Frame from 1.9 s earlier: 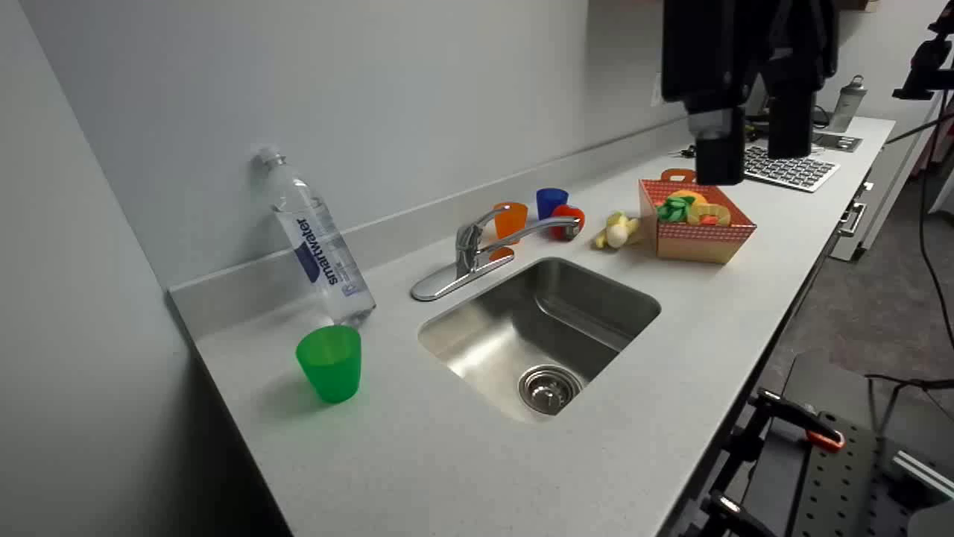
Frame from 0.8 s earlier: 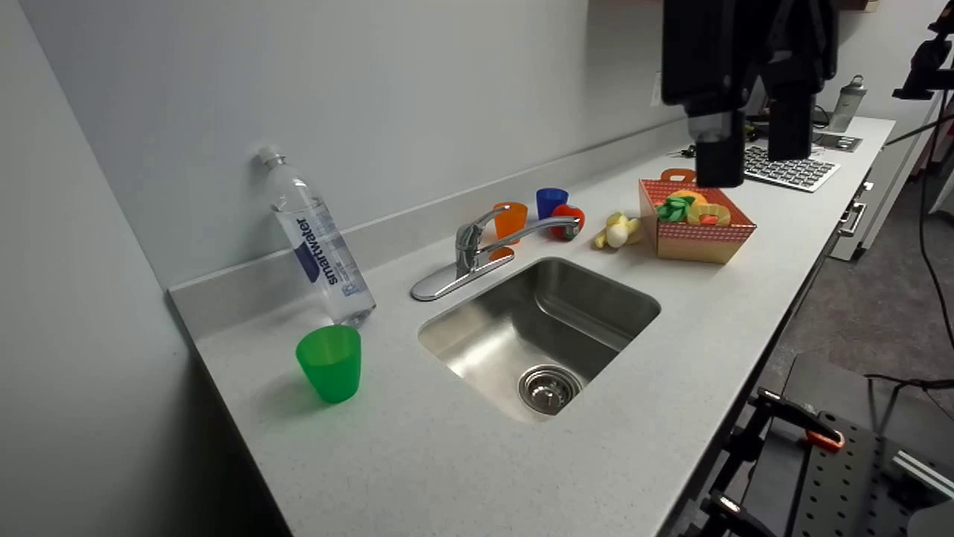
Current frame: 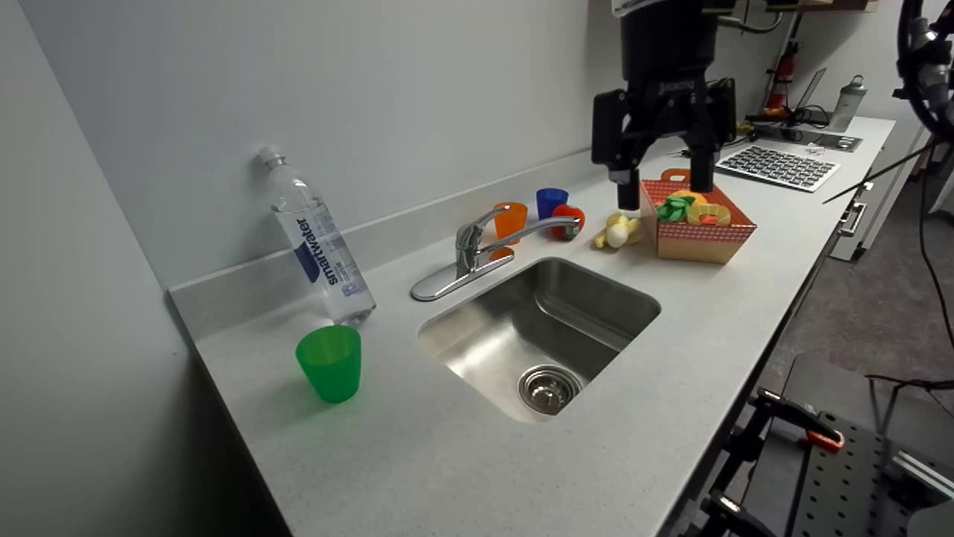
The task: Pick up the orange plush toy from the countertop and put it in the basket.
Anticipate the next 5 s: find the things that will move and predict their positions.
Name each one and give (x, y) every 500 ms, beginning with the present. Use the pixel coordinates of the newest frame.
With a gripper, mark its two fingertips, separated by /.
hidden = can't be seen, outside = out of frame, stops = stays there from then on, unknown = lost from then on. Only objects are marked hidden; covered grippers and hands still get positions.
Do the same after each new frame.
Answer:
gripper: (699, 190)/(633, 207) (679, 211)/(622, 227) (662, 208)/(607, 221) (662, 207)/(607, 220) (656, 210)/(602, 221) (636, 207)/(587, 213) (631, 212)/(587, 216) (641, 220)/(600, 224) (635, 223)/(607, 226) (614, 204)/(608, 204) (609, 181)/(603, 181)

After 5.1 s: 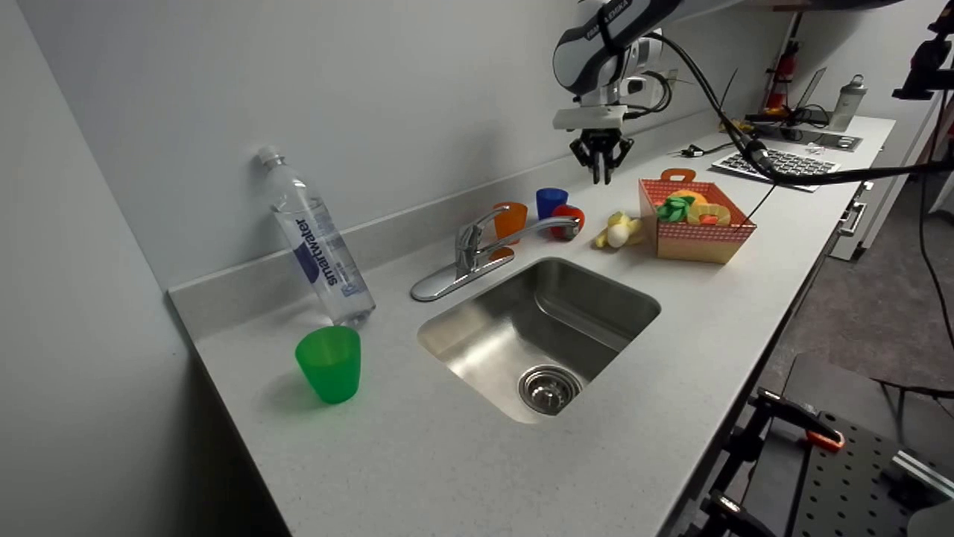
red-orange plush fruit: (566, 222) (566, 223) (563, 224) (563, 222) (560, 212) (574, 178) (620, 167) (637, 174) (649, 184) (660, 194) (659, 194)
gripper: (609, 182)/(600, 181) (602, 200)/(571, 198) (593, 214)/(556, 213) (575, 220)/(551, 221) (565, 209)/(553, 210) (577, 176)/(567, 176) (625, 162)/(615, 161) (662, 167)/(653, 166) (670, 183)/(661, 183) (674, 196)/(648, 194) (631, 171)/(590, 167)

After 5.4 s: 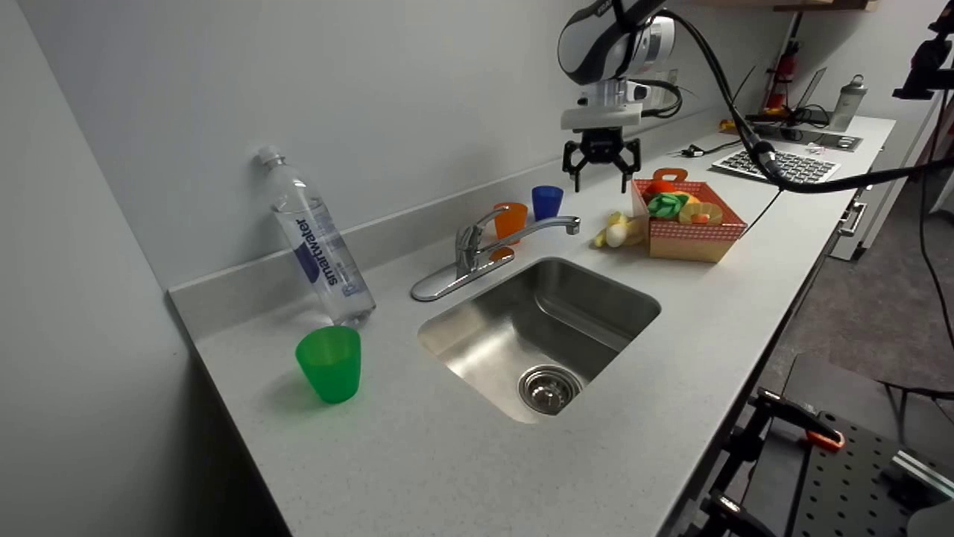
yellow plush banana: (617, 231) (617, 231) (617, 231) (616, 227) (612, 206) (617, 172) (652, 161) (687, 175) (692, 183) (678, 187) (665, 189)
gripper: (623, 191)/(581, 191) (636, 212)/(596, 214) (633, 225)/(605, 228) (617, 215)/(612, 215) (611, 193)/(610, 193) (617, 157)/(615, 157) (655, 148)/(653, 147) (688, 168)/(687, 168) (697, 191)/(695, 191) (664, 191)/(662, 191) (652, 204)/(650, 204)

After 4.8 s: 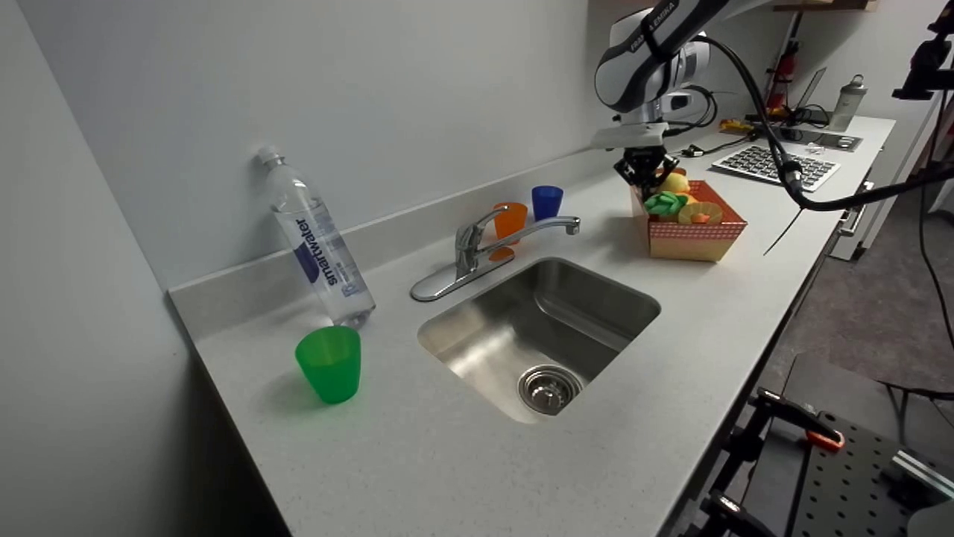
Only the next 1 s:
gripper: (651, 201)/(649, 201) (659, 203)/(646, 203) (656, 177)/(620, 176)

